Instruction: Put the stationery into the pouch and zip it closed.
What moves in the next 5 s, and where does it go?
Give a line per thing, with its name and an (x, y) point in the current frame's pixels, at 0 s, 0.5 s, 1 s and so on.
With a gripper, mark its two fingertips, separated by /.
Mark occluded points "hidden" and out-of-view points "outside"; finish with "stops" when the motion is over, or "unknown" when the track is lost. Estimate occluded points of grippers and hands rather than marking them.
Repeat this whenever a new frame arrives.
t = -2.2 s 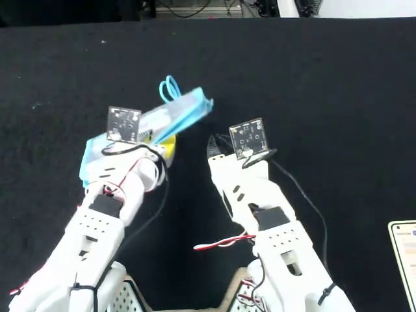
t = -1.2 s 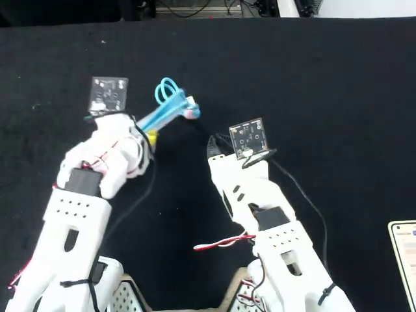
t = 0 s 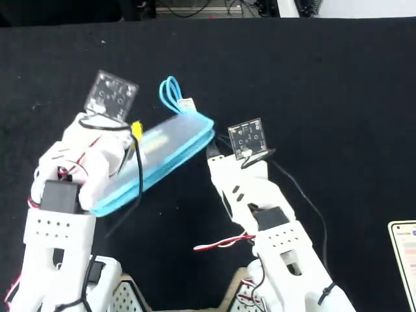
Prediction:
clear pouch with blue trim: (148, 161) (148, 158) (148, 158) (164, 147) (181, 135) (187, 123) (189, 129) stops
left gripper: (138, 121)/(117, 123) (99, 150)/(83, 152) (73, 194)/(61, 191) (94, 180)/(84, 177) (115, 165)/(106, 163) (124, 148)/(113, 147) (103, 142)/(94, 141) (103, 147)/(95, 146) (99, 153)/(91, 153) stops
right gripper: (211, 136)/(216, 134) (211, 136)/(216, 134) (211, 136)/(216, 134) (218, 134)/(223, 132) (225, 132)/(231, 131) (227, 132)/(232, 131) (223, 133)/(228, 132) (222, 133)/(228, 132) (229, 133)/(234, 131) (246, 145)/(251, 144) (250, 159)/(255, 158)

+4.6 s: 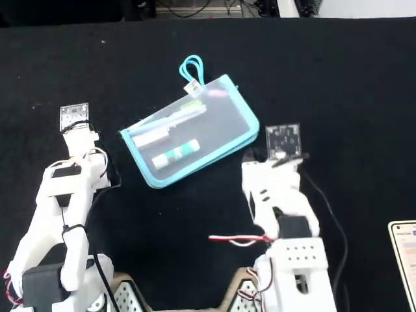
left gripper: (98, 156)/(90, 156) (98, 156)/(90, 156) (98, 156)/(90, 156) (97, 158)/(88, 158) (96, 160)/(84, 160) (96, 156)/(82, 158) (96, 153)/(81, 156) (92, 152)/(78, 156) (77, 187)/(66, 189) (86, 195)/(77, 195) (88, 196)/(79, 196)
right gripper: (250, 148)/(255, 148) (250, 161)/(256, 161) (257, 179)/(262, 178) (278, 200)/(284, 200) (296, 209)/(302, 210) stops

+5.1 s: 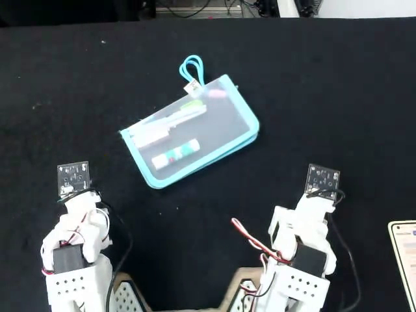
smartphone: (406, 259) (406, 259) (406, 259) (406, 259) (407, 256) (410, 251) stops

